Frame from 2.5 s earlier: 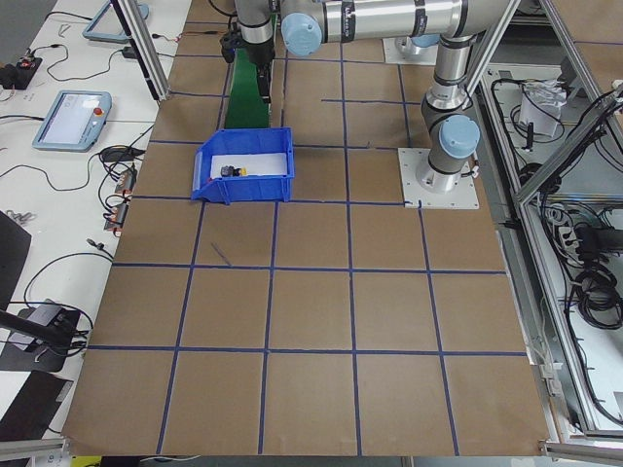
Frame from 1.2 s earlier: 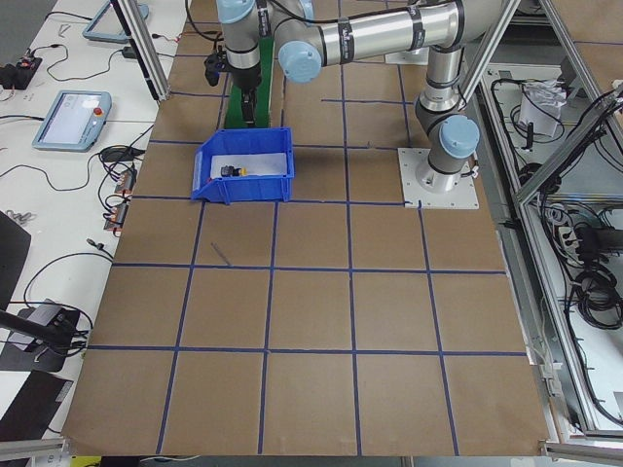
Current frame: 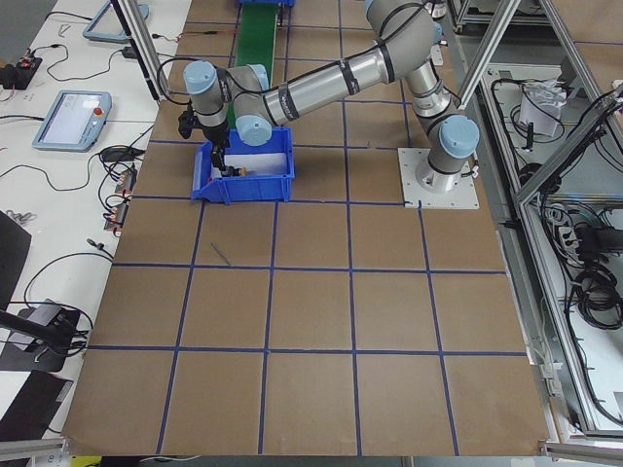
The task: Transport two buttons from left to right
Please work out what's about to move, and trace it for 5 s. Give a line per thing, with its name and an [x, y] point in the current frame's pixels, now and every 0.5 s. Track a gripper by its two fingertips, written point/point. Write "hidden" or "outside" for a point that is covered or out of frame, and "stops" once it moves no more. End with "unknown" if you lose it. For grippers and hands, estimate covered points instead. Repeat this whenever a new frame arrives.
robot's left gripper: [224, 170]/[227, 148] [227, 173]/[230, 154] [227, 176]/[230, 158] [226, 180]/[229, 162] [225, 180]/[228, 162] [224, 176]/[227, 158] [225, 172]/[228, 156] [224, 174]/[227, 158] [224, 175]/[227, 160] stops

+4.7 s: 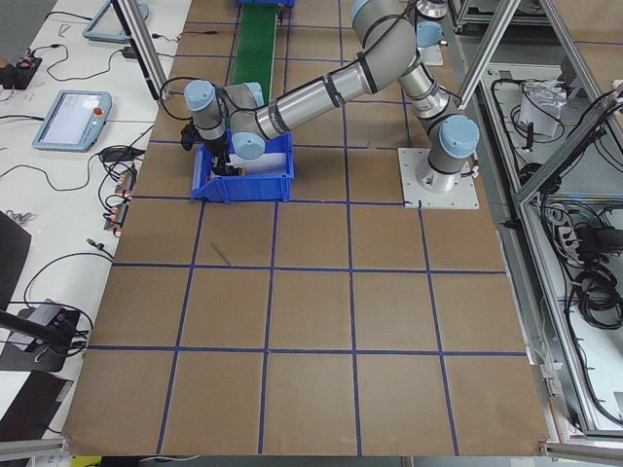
yellow-capped push button: [233, 171] [235, 163] [237, 155] [239, 142] [243, 125] [246, 108] [248, 102] [247, 106] [248, 106] [248, 104] hidden
robot's left gripper: [225, 177]/[228, 163] [224, 174]/[226, 164] [224, 163]/[226, 154] [230, 142]/[232, 133] [238, 111]/[239, 103] [239, 102]/[239, 94] [240, 104]/[241, 96] [238, 107]/[240, 91] [222, 119]/[228, 100] [213, 141]/[229, 123] [205, 158]/[229, 145]

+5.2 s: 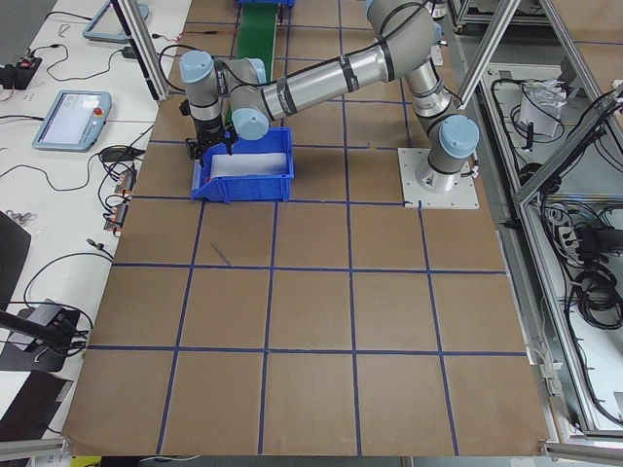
red-capped push button: [215, 182] [215, 182] [215, 182] [215, 182] [215, 182] [215, 182] [215, 181] [215, 179] [215, 176] [218, 168] [222, 150]
robot's left gripper: [204, 166]/[229, 155] [205, 173]/[231, 165] [206, 177]/[231, 168] [209, 179]/[234, 170] [211, 181]/[235, 172] [212, 184]/[235, 174] [215, 183]/[232, 176] [218, 182]/[229, 177] [214, 177]/[223, 173] [214, 168]/[223, 164] [215, 154]/[223, 150]
robot's right gripper: outside outside outside outside outside outside outside outside [271, 19]/[272, 6] [256, 41]/[258, 28] [249, 55]/[253, 41]

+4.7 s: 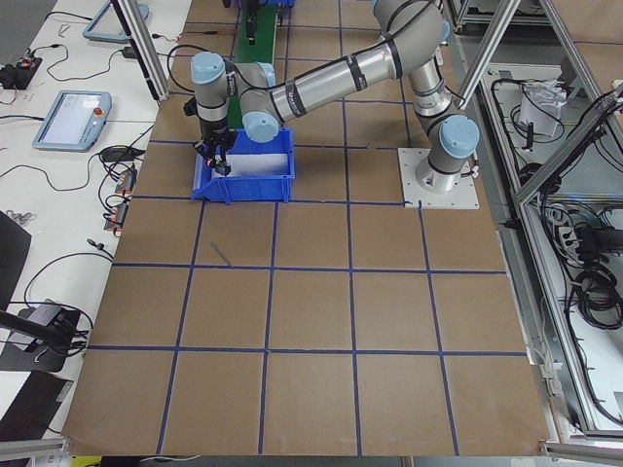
red-capped push button: [219, 165] [224, 143] [228, 120] [232, 104] [233, 107] [235, 110] [236, 109] [238, 108] [240, 107] [240, 104] [240, 102]
robot's left gripper: [215, 164]/[223, 160] [216, 144]/[224, 139] [223, 114]/[230, 109] [229, 102]/[235, 97] [229, 110]/[234, 105] [231, 109]/[236, 104] [235, 107]/[240, 101] [231, 110]/[243, 95] [229, 108]/[241, 91] [246, 102]/[258, 85] [261, 100]/[271, 82]
robot's right gripper: [253, 46]/[255, 33] [248, 59]/[253, 45] [244, 67]/[249, 53] [242, 71]/[247, 57] [241, 71]/[244, 61] [241, 63]/[243, 58] [245, 33]/[245, 29] [252, 3]/outside outside outside outside

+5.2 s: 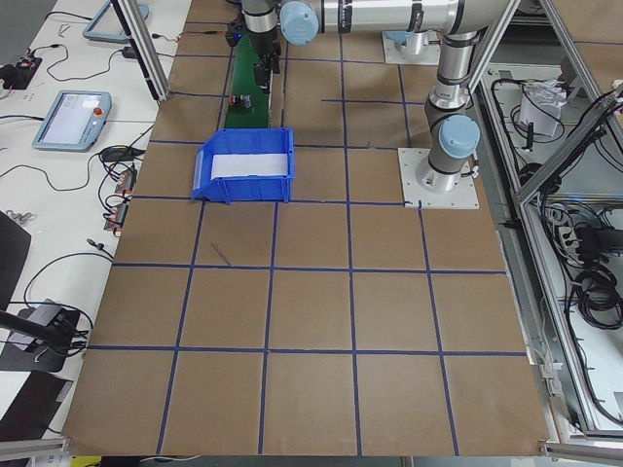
red-capped push button: [240, 100] [241, 98] [242, 96] [242, 93] [242, 91] [243, 89] [243, 86] [244, 83] [244, 81] stops
robot's left gripper: [267, 94]/[276, 76] [276, 94]/[283, 74] stops

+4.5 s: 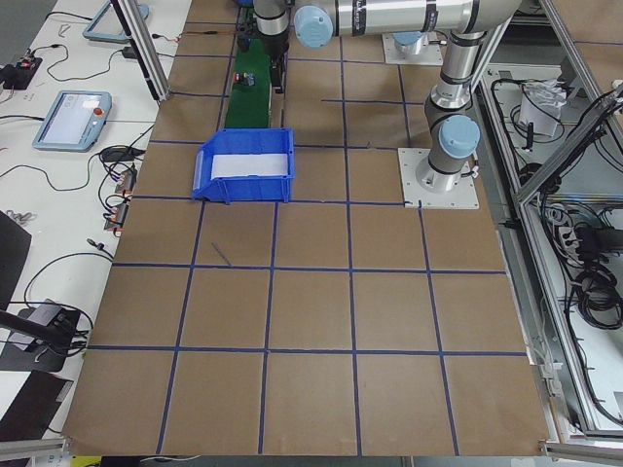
red-capped push button: [244, 78] [244, 76] [244, 74] [244, 71] [245, 69] [245, 67] [246, 65] [246, 63] [246, 61] [246, 59] hidden
robot's right gripper: outside outside [232, 12]/[232, 4] [238, 27]/[240, 19] [247, 40]/[249, 32] [251, 51]/[253, 42] [252, 57]/[254, 47] [249, 61]/[252, 51] [249, 63]/[251, 53] [248, 63]/[250, 55] [247, 51]/[248, 47]

